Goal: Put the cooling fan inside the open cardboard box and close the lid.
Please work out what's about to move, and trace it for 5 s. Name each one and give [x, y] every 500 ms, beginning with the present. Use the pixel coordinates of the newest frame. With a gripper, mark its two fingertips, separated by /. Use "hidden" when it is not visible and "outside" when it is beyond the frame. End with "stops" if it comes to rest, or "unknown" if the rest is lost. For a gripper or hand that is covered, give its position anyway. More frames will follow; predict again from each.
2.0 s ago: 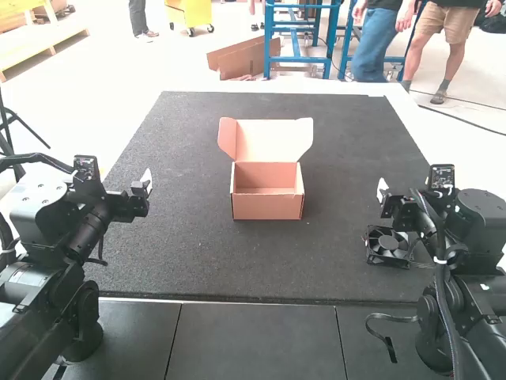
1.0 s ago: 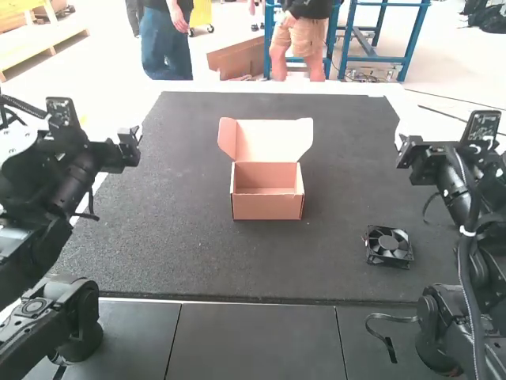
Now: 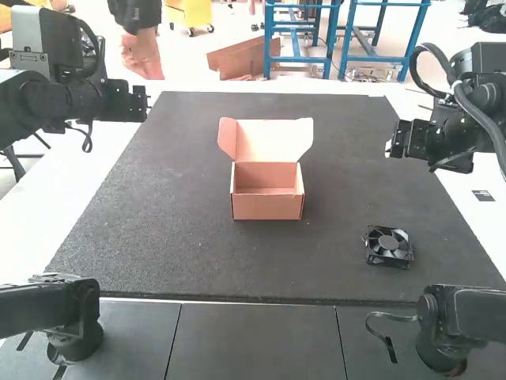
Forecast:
black cooling fan: [389, 246] [389, 246] [389, 246] [389, 246] [389, 246] [389, 246] [389, 246] [394, 235] [400, 222] [385, 181] [335, 148]
robot's left gripper: [104, 98]/[149, 96] [111, 113]/[155, 111] [111, 110]/[155, 108] [114, 111]/[158, 109] [114, 111]/[158, 110] [114, 109]/[158, 107] [114, 108]/[157, 106] [112, 104]/[156, 102] [112, 106]/[156, 104] [114, 110]/[157, 109] [116, 116]/[159, 115]
robot's right gripper: [389, 154]/[431, 161] [407, 199]/[451, 203] [418, 235]/[462, 240] [415, 234]/[457, 237] [411, 240]/[452, 244] [408, 245]/[448, 249] [406, 250]/[445, 254] [418, 251]/[424, 251] [420, 235]/[420, 235] [412, 190]/[412, 190] [359, 151]/[359, 151]

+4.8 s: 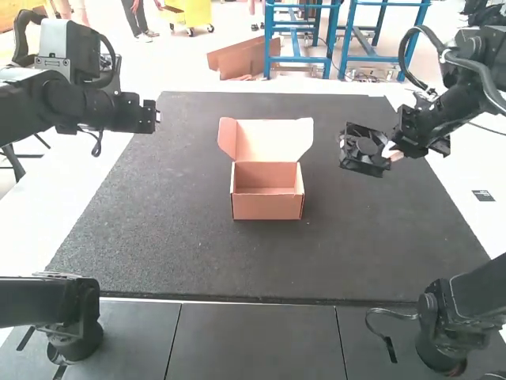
black cooling fan: [364, 150] [292, 146] [270, 150] [267, 169] [267, 184] [268, 194] stops
robot's left gripper: [115, 115]/[158, 113] [116, 118]/[159, 117] [119, 118]/[162, 117] [118, 118]/[161, 117] [117, 118]/[160, 116] [116, 117]/[160, 115] [127, 114]/[169, 113] [148, 125]/[187, 124] [166, 122]/[201, 122] [189, 119]/[223, 120] [206, 120]/[239, 121]
robot's right gripper: [386, 158]/[386, 158] [314, 150]/[314, 150] [288, 151]/[288, 151] [285, 168]/[285, 168] [284, 183]/[284, 183] [251, 159]/[280, 165] [291, 90]/[321, 97] [306, 110]/[336, 110] [304, 122]/[333, 123] [299, 126]/[326, 129] [301, 123]/[314, 126]

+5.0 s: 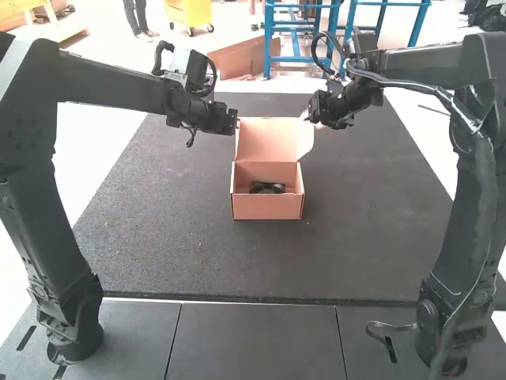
cardboard box with hinged lid: [269, 168] [268, 168] [268, 167] [267, 168] [267, 173] [267, 181] [267, 183] [267, 183] [267, 186] [267, 192] [267, 192]
robot's left gripper: [206, 120]/[239, 121] [206, 121]/[239, 122] [205, 125]/[238, 126] [207, 136]/[240, 137] [204, 145]/[238, 147] [199, 151]/[234, 154] [191, 134]/[227, 136] [212, 108]/[247, 109] [235, 133]/[268, 138] [239, 158]/[271, 166] [240, 172]/[271, 181]
robot's right gripper: [301, 123]/[314, 126] [307, 122]/[307, 123] [301, 127]/[301, 127] [297, 141]/[297, 141] [297, 162]/[297, 162] [299, 185]/[299, 185] [284, 165]/[312, 163] [330, 114]/[364, 113] [356, 142]/[392, 142] [351, 146]/[386, 147] [350, 149]/[385, 151]

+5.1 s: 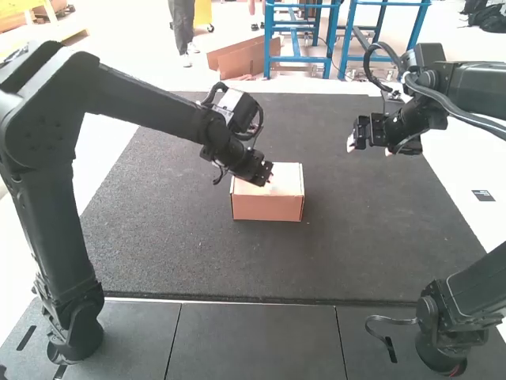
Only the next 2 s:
robot's left gripper: [239, 167]/[271, 175] [209, 43]/[250, 40] [172, 92]/[213, 98] [130, 134]/[174, 147] [137, 152]/[179, 167]
robot's right gripper: [350, 149]/[385, 150] [350, 109]/[384, 109] [371, 119]/[411, 119] [398, 127]/[445, 125] [386, 162]/[430, 159]

